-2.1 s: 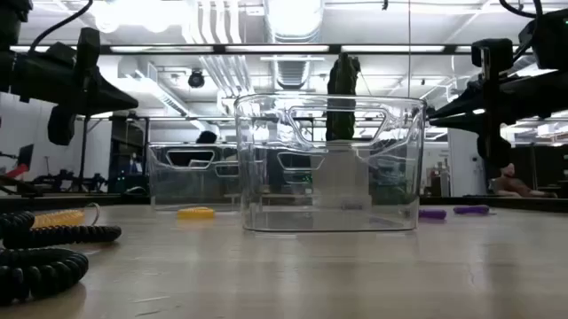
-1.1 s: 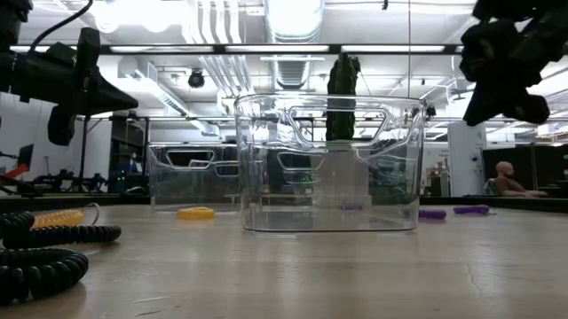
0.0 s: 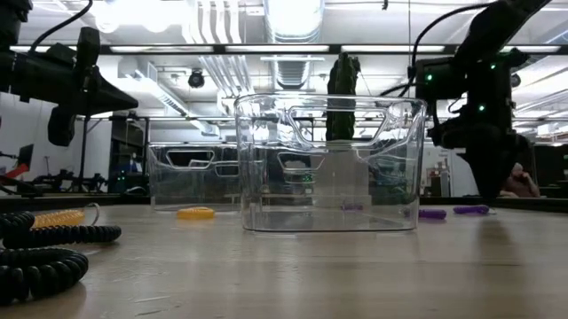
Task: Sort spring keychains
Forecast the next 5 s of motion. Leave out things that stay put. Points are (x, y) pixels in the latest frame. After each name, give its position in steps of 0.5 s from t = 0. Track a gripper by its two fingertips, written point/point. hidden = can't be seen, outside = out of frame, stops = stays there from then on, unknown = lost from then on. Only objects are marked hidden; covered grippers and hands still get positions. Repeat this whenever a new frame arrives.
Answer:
robot's left gripper: (137, 109)/(137, 109) (136, 109)/(136, 109) (136, 109)/(136, 109) (136, 109)/(136, 109) (136, 109)/(136, 109) (135, 109)/(135, 109) (135, 109)/(135, 109) (135, 109)/(135, 109) (137, 102)/(137, 102) (141, 102)/(142, 97) (146, 77)/(148, 60)
robot's right gripper: (487, 200)/(494, 198) (482, 213)/(487, 211) (477, 202)/(477, 202) (474, 184)/(479, 188) (481, 214)/(490, 217) (475, 208)/(476, 208) (487, 134)/(488, 135) outside outside outside outside/(557, 77)

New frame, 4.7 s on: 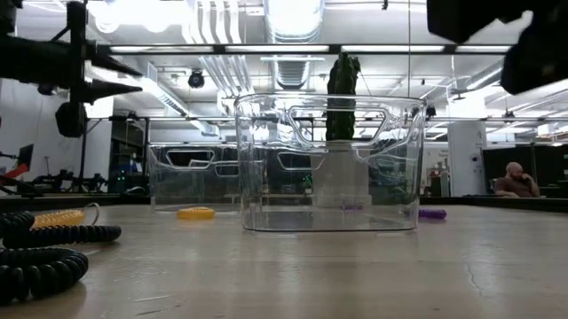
yellow spring keychain: (62, 218) (62, 218) (62, 218) (62, 218) (60, 219) (76, 205) (146, 113) (180, 123) (194, 171) (193, 198) (190, 202)
robot's left gripper: (143, 91)/(145, 79) (133, 94)/(136, 78) (98, 154)/(94, 144) (70, 215)/(57, 214) (64, 229)/(50, 230) (75, 219)/(74, 219) (156, 101)/(156, 101) (182, 121)/(182, 121) (188, 163)/(191, 163) (197, 130)/(204, 129) (217, 47)/(224, 40)
robot's right gripper: outside (518, 40)/(502, 79) (460, 34)/(457, 65) (460, 38)/(458, 67) (456, 40)/(454, 68) (447, 44)/(447, 70) (438, 47)/(441, 71) (429, 43)/(436, 68) (420, 99)/(436, 114) (414, 159)/(432, 168) (422, 194)/(440, 201)

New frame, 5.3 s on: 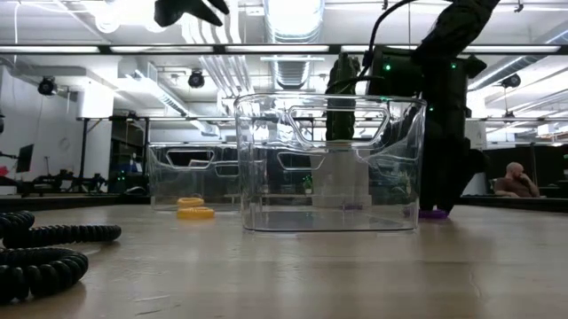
purple spring keychain: (425, 214) (437, 150) (444, 112) hidden hidden hidden hidden hidden hidden hidden hidden
black spring keychain: (9, 224) (9, 224) (9, 224) (9, 224) (9, 224) (9, 224) (9, 224) (9, 224) (2, 240) (21, 141) (130, 138)
black spring keychain: (62, 236) (62, 236) (62, 236) (62, 236) (62, 236) (62, 236) (62, 236) (62, 236) (77, 234) (90, 234) (90, 234)
robot's left gripper: (222, 23)/(228, 14) (222, 23)/(229, 14) (223, 27)/(228, 18) (214, 56)/(219, 47) (201, 58)/(205, 47) (138, 44)/(137, 23) (56, 145)/(48, 126) outside outside (42, 133)/(42, 133) (228, 40)/(228, 40)
robot's right gripper: (426, 215)/(441, 218) (440, 194)/(440, 194) (495, 48)/(495, 48) outside outside outside/(555, 77) (492, 73)/(487, 89) (484, 76)/(480, 91) (483, 76)/(479, 91) (480, 76)/(477, 91) (476, 76)/(478, 91)

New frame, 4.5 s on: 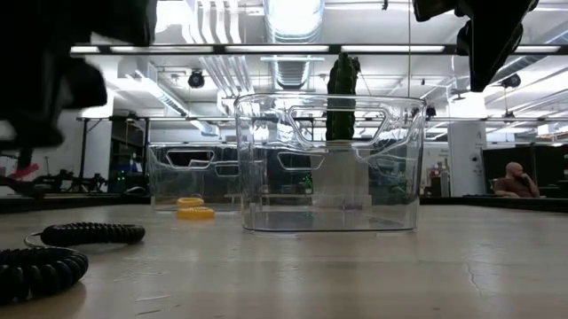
black spring keychain: (21, 141) (130, 138) (239, 136) (289, 152) (300, 180) (311, 209) (311, 209) (311, 209) (319, 211) stops
clear plastic bin: (330, 162) (330, 162) (330, 162) (330, 162) (330, 162) (330, 162) (329, 160) (329, 160) (319, 154) stops
robot's left gripper: (42, 133)/(42, 133) (228, 40)/(228, 40) (278, 102)/(278, 102) (298, 128)/(303, 121) (286, 62)/(291, 53) (265, 25)/(270, 15) (259, 31)/(264, 22) (258, 32)/(263, 23) (256, 35)/(261, 27) stops
robot's right gripper: (480, 76)/(477, 91) (476, 76)/(478, 91) (439, 86)/(449, 95) (386, 101)/(403, 108) (363, 139)/(380, 147) (356, 181)/(370, 187) (353, 203)/(366, 205) (353, 198)/(362, 199) (366, 197)/(369, 196) (369, 190)/(367, 189) (361, 189)/(356, 188)

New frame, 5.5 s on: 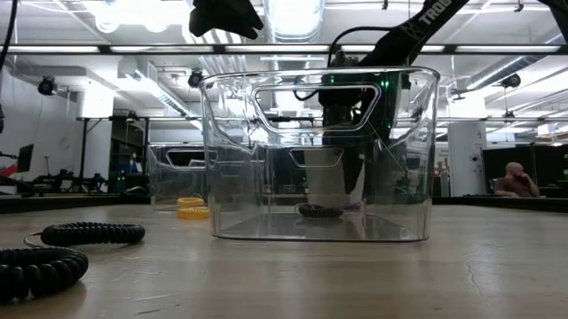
purple spring keychain: (352, 207) (352, 207) (352, 207) (352, 207) (366, 207) (372, 207) (378, 207) (381, 207) stops
robot's right gripper: (363, 199)/(349, 192) (358, 203)/(347, 196) (360, 210)/(350, 203) (361, 210)/(353, 205) (369, 196)/(365, 194) (354, 189)/(354, 189) (362, 199)/(362, 199) (364, 203)/(364, 203) (380, 204)/(380, 204) (358, 192)/(358, 192) (366, 205)/(366, 205)

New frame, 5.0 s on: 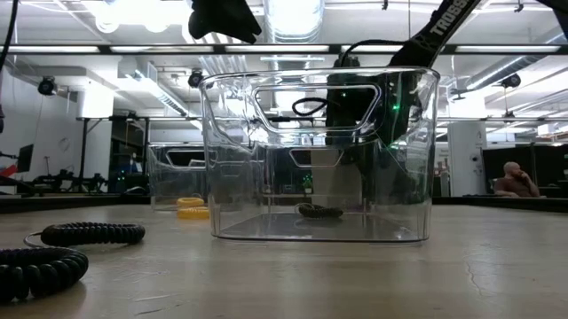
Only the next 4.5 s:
purple spring keychain: (383, 207) (390, 207) (390, 207) (390, 207) (390, 207) (402, 198) (461, 129) (524, 7) hidden hidden
robot's left gripper: (253, 40)/(259, 33) (254, 40)/(259, 33) (254, 40)/(259, 33) (254, 40)/(259, 32) (254, 39)/(259, 32) (254, 39)/(259, 32) (254, 39)/(259, 32) (254, 39)/(259, 32) (241, 47)/(245, 36) (188, 53)/(192, 35)
robot's right gripper: (366, 205)/(366, 205) (384, 206)/(384, 206) (394, 195)/(392, 194) (395, 201)/(387, 197) (398, 212)/(392, 209) (410, 203)/(410, 203) (452, 119)/(452, 120) outside outside outside

